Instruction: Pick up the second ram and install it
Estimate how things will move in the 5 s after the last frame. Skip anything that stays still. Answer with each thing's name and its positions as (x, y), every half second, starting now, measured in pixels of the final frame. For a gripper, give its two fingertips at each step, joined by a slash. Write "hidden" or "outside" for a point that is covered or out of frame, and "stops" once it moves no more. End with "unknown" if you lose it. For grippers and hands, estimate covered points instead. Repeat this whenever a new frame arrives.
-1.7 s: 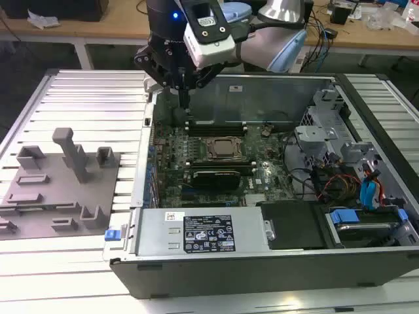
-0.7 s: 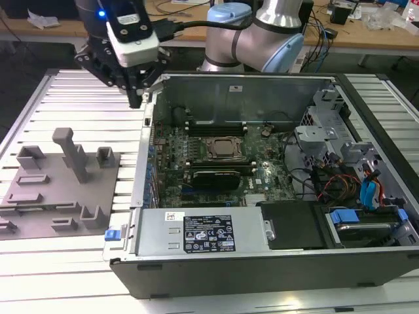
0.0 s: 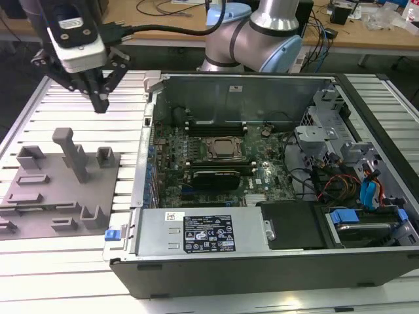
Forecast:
black two-finger gripper: (98, 113)/(103, 112) (66, 119)/(70, 118) (36, 127)/(41, 125) (9, 135)/(14, 133) (8, 135)/(14, 133) (7, 135)/(12, 133) (5, 136)/(11, 133) (4, 136)/(9, 134) stops

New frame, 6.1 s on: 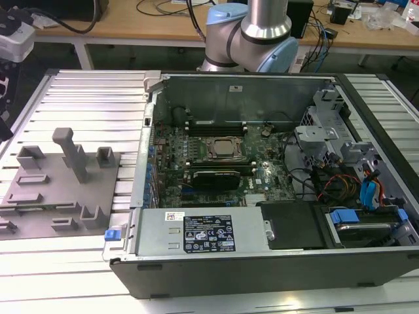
black two-finger gripper: (4, 140)/(9, 137) (5, 140)/(10, 137) (5, 140)/(10, 136) (5, 139)/(9, 135) (5, 139)/(9, 135) (4, 141)/(10, 134) (3, 145)/(12, 133) (6, 152)/(16, 139) (9, 157)/(19, 144) (10, 160)/(19, 146) (11, 162)/(20, 149)

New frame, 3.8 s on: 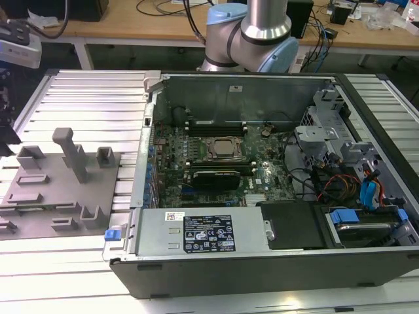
black two-finger gripper: (9, 156)/(18, 143) (9, 158)/(19, 145) (10, 161)/(20, 148) (11, 164)/(21, 151) (12, 167)/(21, 154) (14, 170)/(22, 157) (15, 173)/(24, 160) (17, 181)/(26, 168) (20, 190)/(27, 177) (21, 198)/(29, 185) (24, 205)/(31, 192)

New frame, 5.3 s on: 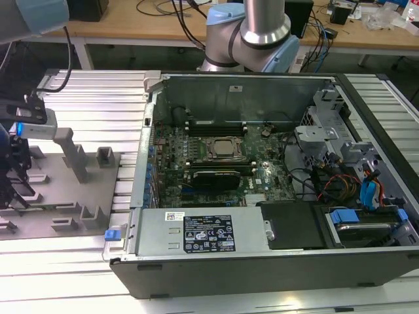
green RAM stick: (37, 209) (37, 209) (37, 209) (37, 209) (38, 209) (38, 209) (39, 209) (39, 209) (38, 208) (37, 207) (32, 200)
black two-finger gripper: (26, 207)/(33, 195) (31, 206)/(38, 194) (33, 208)/(40, 196) (35, 211)/(41, 200) (36, 210)/(41, 201) (37, 210)/(41, 202) (38, 209)/(41, 204) (39, 209)/(41, 205) (38, 208)/(39, 204) (37, 206)/(38, 203) (32, 200)/(33, 196)

